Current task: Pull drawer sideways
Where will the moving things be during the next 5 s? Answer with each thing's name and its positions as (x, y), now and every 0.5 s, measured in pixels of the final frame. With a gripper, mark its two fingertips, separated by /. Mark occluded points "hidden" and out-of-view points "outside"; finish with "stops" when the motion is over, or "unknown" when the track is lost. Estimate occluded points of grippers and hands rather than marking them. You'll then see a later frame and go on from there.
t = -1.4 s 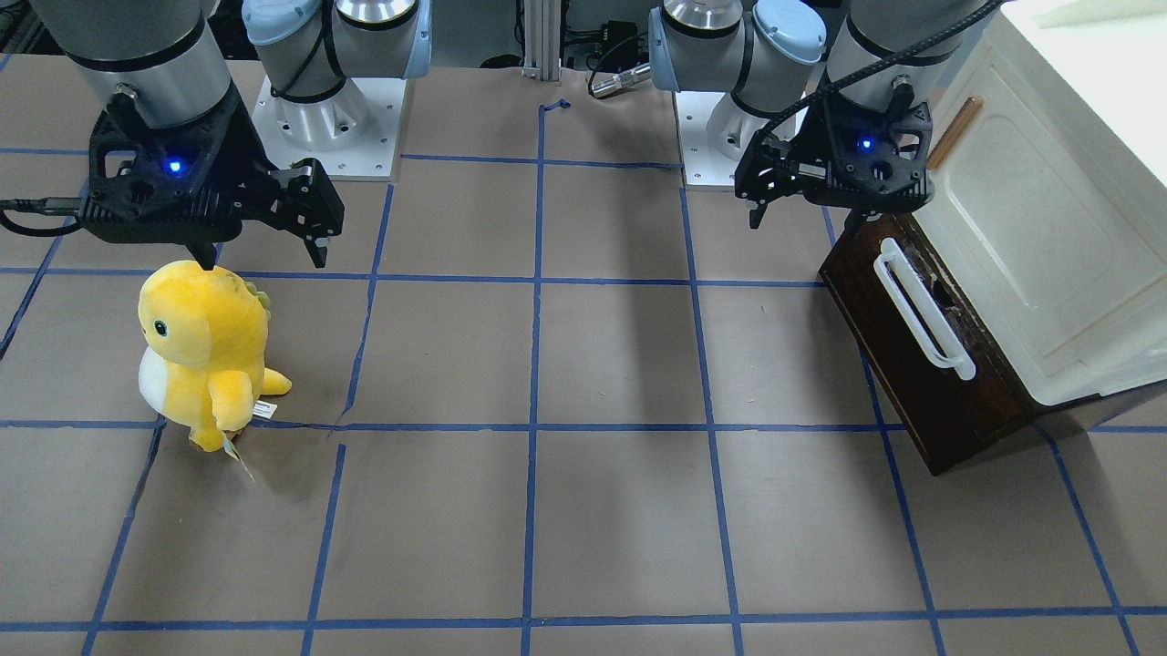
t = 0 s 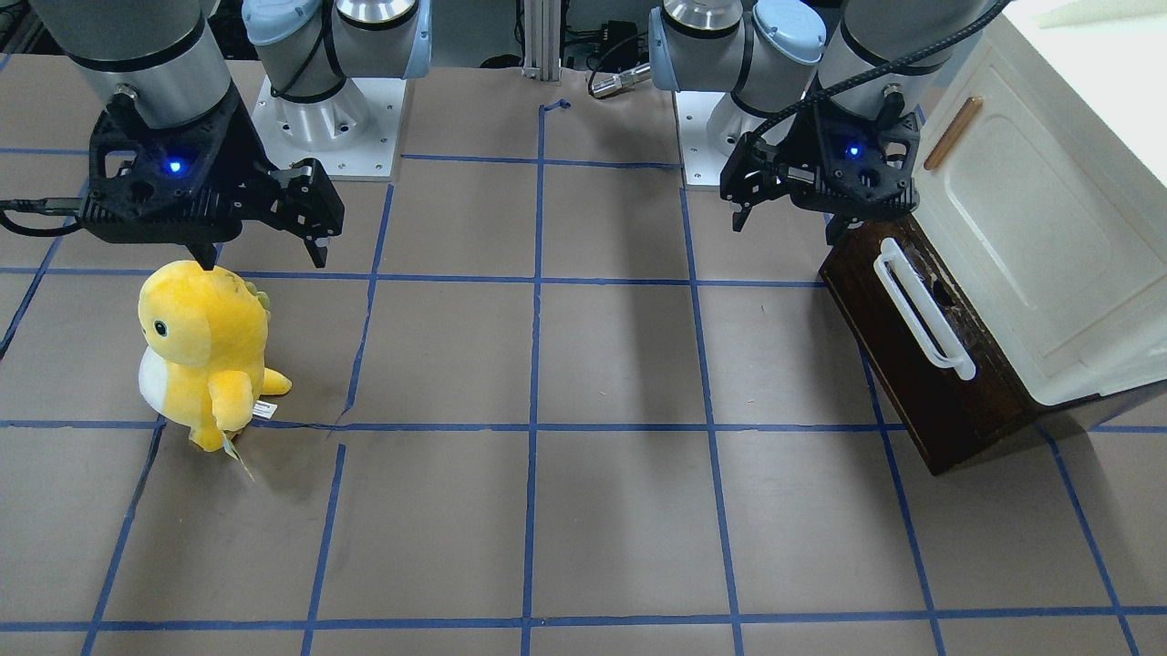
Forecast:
robot's left gripper: (823, 240)/(738, 229) (822, 244)/(738, 235) (838, 263)/(757, 270) (864, 301)/(788, 321) (870, 314)/(804, 336) (905, 310)/(837, 335) (928, 303)/(863, 336) (922, 302)/(864, 336) (919, 301)/(865, 332) stops

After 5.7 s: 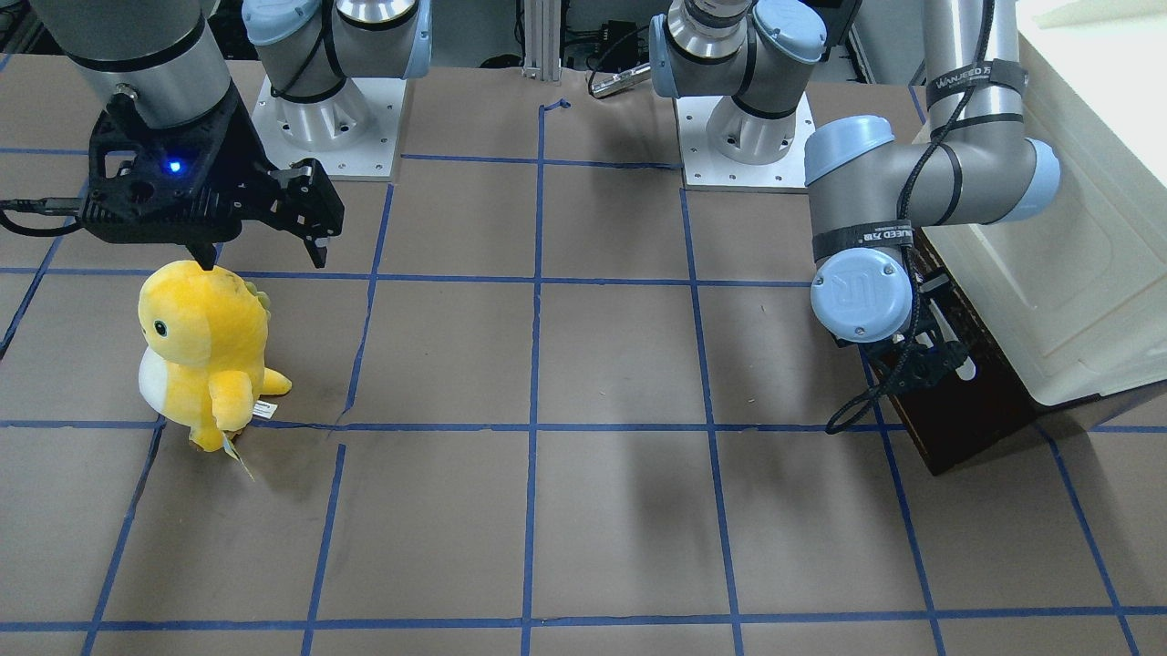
dark wooden drawer with white handle: (999, 315) (999, 315) (999, 315) (999, 315) (998, 316) (996, 317) (988, 317) (981, 317) (976, 317) stops
robot's left gripper: (919, 300)/(878, 322) (915, 302)/(881, 321) (920, 301)/(889, 317) (918, 302)/(895, 315) (913, 306)/(901, 312) (909, 306)/(898, 312) (904, 306)/(893, 311) (890, 306)/(880, 312) (889, 305)/(878, 311) (889, 303)/(878, 310) (879, 306)/(868, 312)

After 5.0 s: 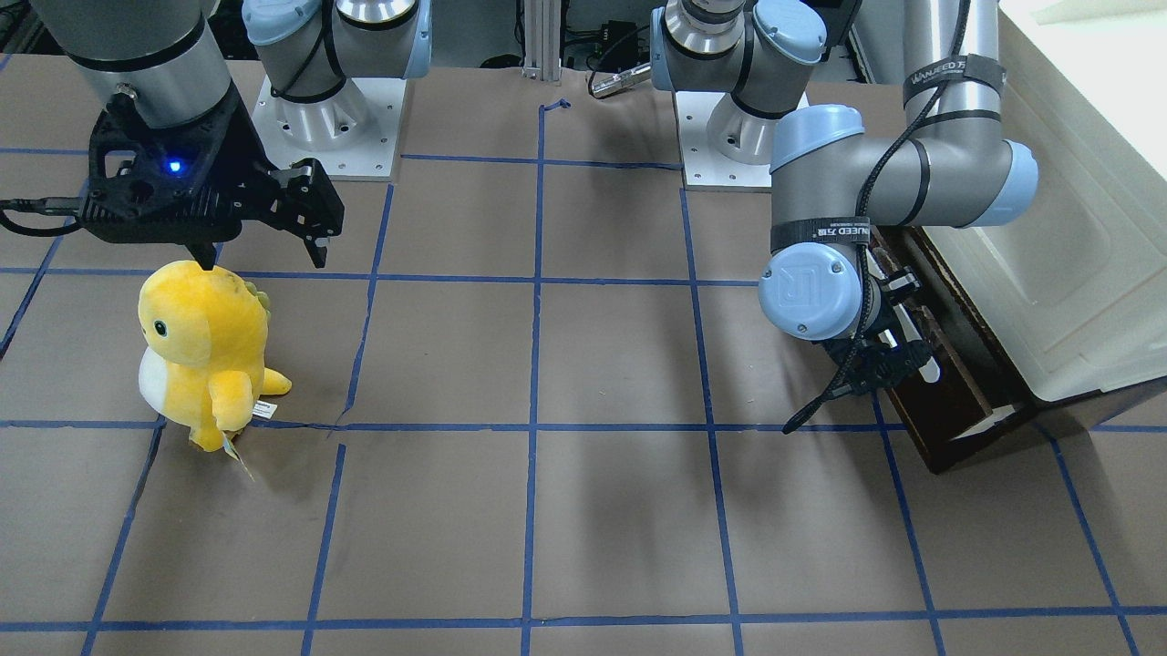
dark wooden drawer with white handle: (968, 319) (958, 321) (948, 324) (938, 326) (925, 328) (913, 330) (904, 333) stops
robot's left gripper: (879, 306)/(868, 312) (869, 308)/(858, 314) (861, 310)/(850, 317) (847, 316)/(836, 322) (833, 318)/(823, 324) (820, 320)/(810, 327) (811, 323)/(801, 330) (807, 323)/(796, 331) (813, 318)/(786, 335) (822, 303)/(755, 338) (809, 298)/(730, 321)

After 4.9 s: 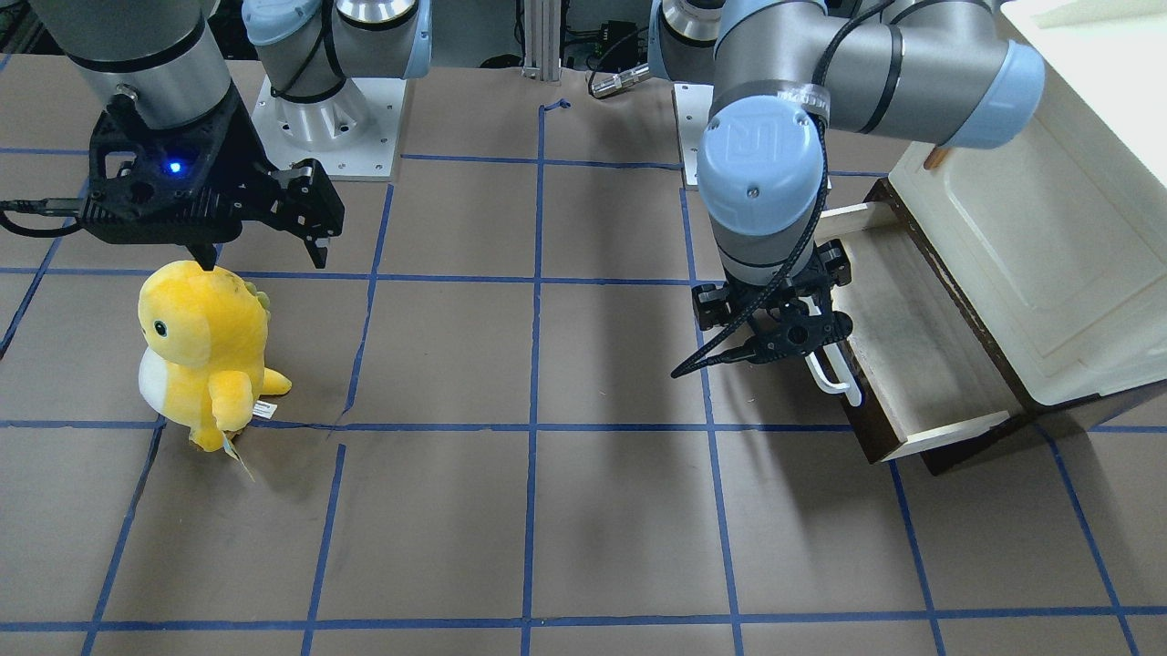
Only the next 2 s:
robot's left gripper: (811, 299)/(735, 326) (820, 283)/(730, 294) (860, 257)/(765, 252) (868, 239)/(777, 230) (879, 237)/(791, 228)

